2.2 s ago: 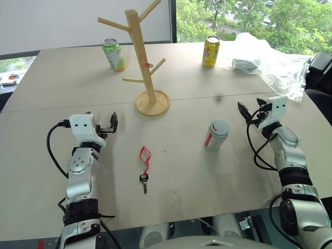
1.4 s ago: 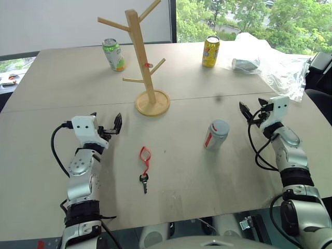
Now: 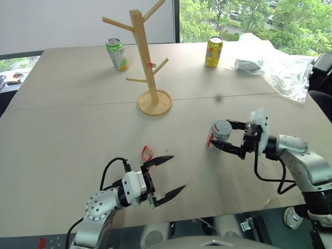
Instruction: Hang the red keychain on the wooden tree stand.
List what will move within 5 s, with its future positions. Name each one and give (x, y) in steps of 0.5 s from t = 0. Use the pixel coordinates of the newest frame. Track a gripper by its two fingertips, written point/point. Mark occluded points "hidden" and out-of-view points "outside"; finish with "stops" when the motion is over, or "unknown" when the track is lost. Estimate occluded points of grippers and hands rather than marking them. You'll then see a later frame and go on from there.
silver can with red label: (219, 135) (220, 133) (271, 101) (299, 102) (302, 105) (301, 105) (301, 105) (302, 105) (305, 107) stops
left gripper: (174, 156)/(186, 185) (174, 153)/(187, 182) (175, 144)/(188, 171) (177, 139)/(190, 165) (176, 139)/(190, 165) (172, 136)/(188, 158) (160, 135)/(180, 149) (128, 149)/(154, 150) (121, 167)/(150, 167) (118, 166)/(148, 166) (119, 158)/(150, 158)
right gripper: (210, 141)/(220, 120) (205, 142)/(217, 127) (255, 103)/(269, 96) (285, 101)/(300, 95) (287, 101)/(305, 95) (283, 78)/(304, 72) (268, 76)/(287, 67) (219, 159)/(222, 135) (215, 155)/(218, 132) stops

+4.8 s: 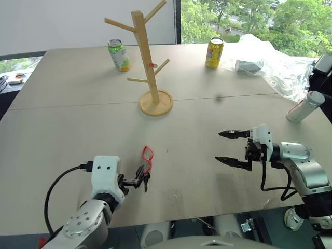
red keychain with key: (147, 168) (147, 168) (147, 168) (147, 168) (147, 168) (147, 167) (142, 151) (132, 85) (144, 65) (154, 81) (157, 78)
left gripper: (114, 164)/(144, 165) (127, 148)/(158, 148) (128, 156)/(156, 156) (129, 163)/(155, 163) (130, 164)/(155, 164) (136, 163)/(151, 163) (140, 147)/(143, 148) (131, 87)/(135, 87) (142, 69)/(146, 69) (152, 83)/(156, 84) (155, 80)/(158, 81)
right gripper: (215, 157)/(218, 134) (215, 156)/(218, 133) (215, 155)/(218, 132) (214, 153)/(218, 131) (214, 153)/(218, 130) (214, 152)/(218, 130) (213, 145)/(218, 122) (214, 112)/(221, 90) (211, 97)/(219, 76) stops

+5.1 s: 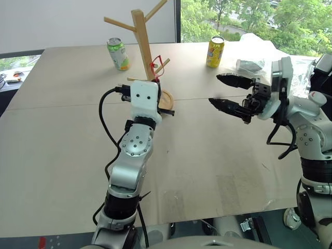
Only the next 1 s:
left gripper: (155, 79)/(158, 79) (139, 86)/(151, 86) (122, 96)/(145, 96)
right gripper: (209, 99)/(216, 76) (208, 98)/(219, 81) (208, 97)/(223, 86)

